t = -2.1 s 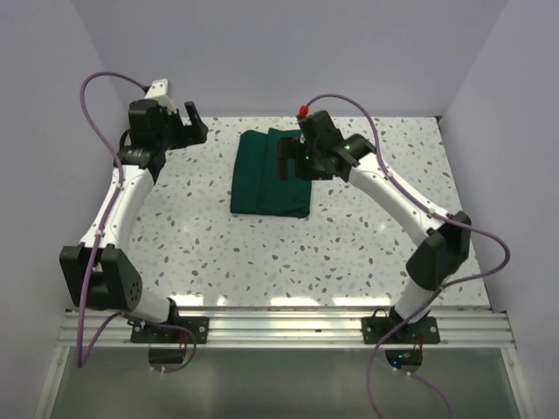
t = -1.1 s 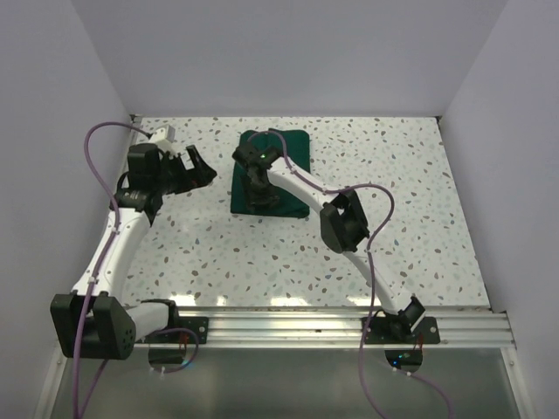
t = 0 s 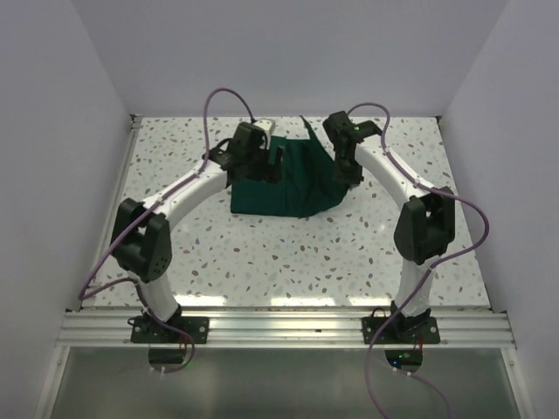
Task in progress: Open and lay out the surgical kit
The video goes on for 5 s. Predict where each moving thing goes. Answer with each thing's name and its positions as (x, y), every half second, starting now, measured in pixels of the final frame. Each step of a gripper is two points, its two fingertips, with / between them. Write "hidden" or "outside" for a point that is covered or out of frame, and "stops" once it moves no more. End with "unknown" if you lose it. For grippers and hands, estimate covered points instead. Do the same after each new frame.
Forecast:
green surgical drape: (289, 175) (295, 175) (299, 176) (286, 177) (272, 178) stops
robot's left gripper: (251, 170)/(278, 176) (271, 198)/(291, 205) (274, 190)/(274, 190) (159, 182)/(189, 175) (170, 220)/(200, 213) (169, 227)/(199, 220) (170, 229)/(199, 222) (171, 226)/(201, 220) (172, 225)/(202, 219) (172, 232)/(202, 225) (173, 232)/(202, 226)
robot's right gripper: (343, 187)/(349, 187) (361, 193)/(392, 194) (358, 173)/(389, 175) (333, 148)/(361, 154) (347, 143)/(365, 151) (350, 146)/(360, 150) (355, 149)/(356, 149) (358, 144)/(363, 146) (355, 143)/(366, 146) (353, 154)/(360, 157) (357, 156)/(357, 156)

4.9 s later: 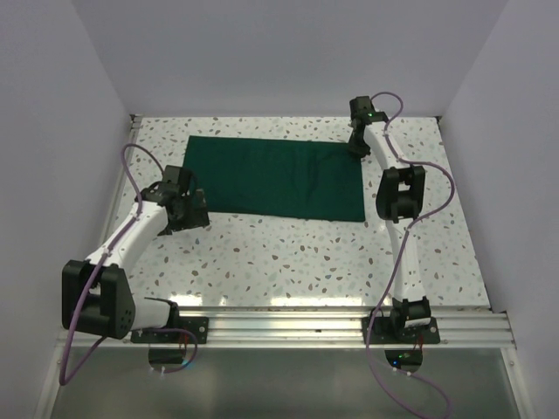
green surgical drape: (272, 178) (272, 178) (272, 179) (273, 190) (263, 223) (261, 229) (261, 229) (263, 226) (265, 223) (270, 210) (273, 198)
steel tray with surgical instruments: hidden hidden hidden (274, 172) (274, 176) (274, 176) (274, 176) (274, 175) (274, 174) (274, 164) (276, 152)
robot's left gripper: (173, 232)/(202, 225) (173, 230)/(203, 224) (169, 206)/(200, 199) (158, 183)/(190, 174) (154, 172)/(187, 162) (165, 173)/(196, 165) (163, 163)/(188, 153) (177, 166)/(199, 157) (196, 159)/(197, 158) (193, 152)/(193, 152) (177, 141)/(192, 130)
robot's right gripper: (356, 156)/(359, 157) (357, 156)/(357, 156) (348, 152)/(348, 152) (309, 245)/(309, 245) (340, 291)/(370, 288) (323, 247)/(356, 249) (346, 167)/(373, 179) (354, 177)/(375, 187) (359, 178)/(359, 178) (357, 155)/(358, 155) (359, 126)/(378, 142)

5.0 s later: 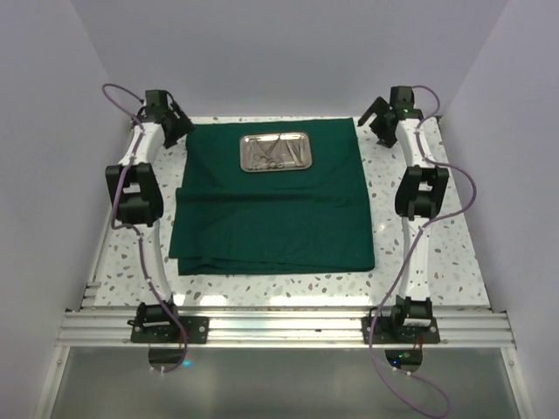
green surgical drape: (273, 198) (273, 198) (273, 198) (273, 198) (275, 200) (282, 207) stops
robot's left gripper: (177, 141)/(192, 130) (176, 187)/(193, 178) (184, 236)/(198, 229) (186, 249)/(198, 241) (178, 246)/(190, 238) (177, 251)/(189, 241) (186, 276)/(196, 269) (177, 274)/(188, 266) (176, 272)/(188, 262) (186, 263)/(186, 263) (188, 258)/(188, 258)
robot's right gripper: (359, 126)/(378, 142) (351, 163)/(372, 177) (361, 213)/(388, 227) (366, 256)/(377, 260) (369, 262)/(369, 262) (374, 261)/(401, 273) (371, 248)/(402, 261) (369, 248)/(400, 261) (368, 248)/(398, 261) (367, 248)/(397, 261) (368, 241)/(398, 255)

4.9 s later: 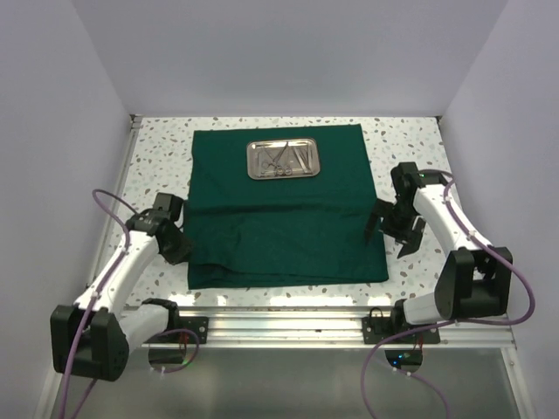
green surgical drape: (283, 207) (284, 207) (284, 208) (284, 208) (281, 209) (285, 209) (288, 214) (288, 216) (280, 231) (280, 244) (281, 248)
steel tray with surgical instruments: (283, 159) (283, 159) (283, 159) (283, 159) (285, 161) (288, 165) (288, 165) (288, 165) (288, 177) (288, 191) (288, 195)
robot's left gripper: (187, 258)/(187, 258) (193, 261)/(193, 261) (192, 269)/(218, 252) (209, 286)/(236, 275) (206, 287)/(232, 275) (219, 271)/(219, 271) (202, 273)/(233, 262) (238, 218)/(263, 213) (230, 198)/(253, 193) (222, 172)/(242, 166) (228, 161)/(245, 158)
robot's right gripper: (367, 242)/(398, 256) (376, 240)/(407, 255) (355, 252)/(379, 265) (345, 256)/(373, 264) (354, 261)/(358, 262) (360, 264)/(363, 264) (374, 248)/(400, 258) (324, 207)/(324, 207) (292, 258)/(292, 258) (292, 288)/(292, 288) (301, 301)/(308, 300)

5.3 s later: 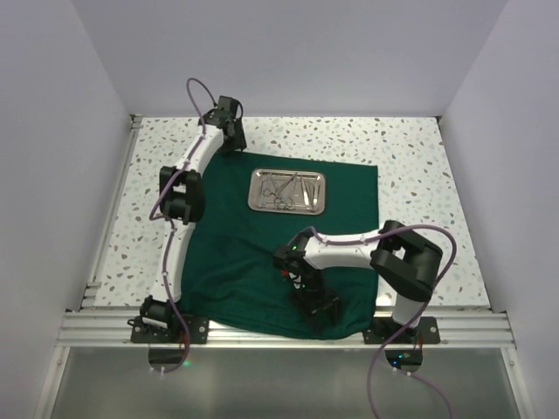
green surgical drape: (280, 245) (279, 244) (278, 244) (277, 242) (276, 239) (278, 221) (281, 210) stops
steel tray with surgical instruments: (286, 191) (286, 190) (286, 190) (286, 190) (286, 189) (285, 171) (284, 160) stops
robot's left gripper: (226, 154)/(240, 151) (219, 152)/(243, 145) (201, 168)/(226, 163) (188, 168)/(210, 161) (203, 159)/(203, 159) (188, 137)/(195, 132) (169, 153)/(191, 138) (187, 236)/(211, 227) (187, 268)/(199, 263) (183, 285)/(207, 278) (198, 280)/(198, 280)
robot's right gripper: (317, 333)/(333, 323) (281, 273)/(309, 259) (334, 193)/(362, 198) (359, 180)/(383, 188) (361, 178)/(361, 178) (352, 139)/(359, 145) (357, 147)/(378, 163) (364, 223)/(391, 238) (365, 273)/(392, 285) (360, 269)/(386, 281) (366, 274)/(367, 274)

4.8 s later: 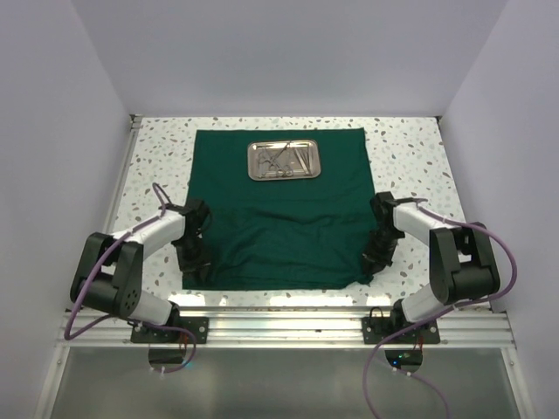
green surgical drape: (280, 210) (285, 212) (293, 219) (293, 219) (292, 217) (285, 204) (283, 191) stops
steel tray with surgical instruments: (284, 160) (287, 162) (293, 168) (293, 168) (292, 166) (288, 155) (285, 143) stops
robot's left gripper: (196, 282)/(202, 280) (195, 266)/(195, 266) (195, 269)/(224, 259) (205, 210)/(228, 202) (201, 176)/(213, 172) (206, 160)/(206, 160) (189, 142)/(206, 133) (187, 155)/(210, 146) (220, 243)/(229, 238) (221, 250)/(233, 243) (226, 248)/(236, 242)
robot's right gripper: (366, 274)/(369, 275) (378, 268)/(378, 268) (380, 250)/(408, 266) (356, 200)/(380, 214) (357, 173)/(378, 183) (367, 171)/(367, 171) (354, 140)/(371, 156) (366, 162)/(386, 181) (362, 216)/(385, 235) (356, 222)/(381, 239) (353, 226)/(378, 241)

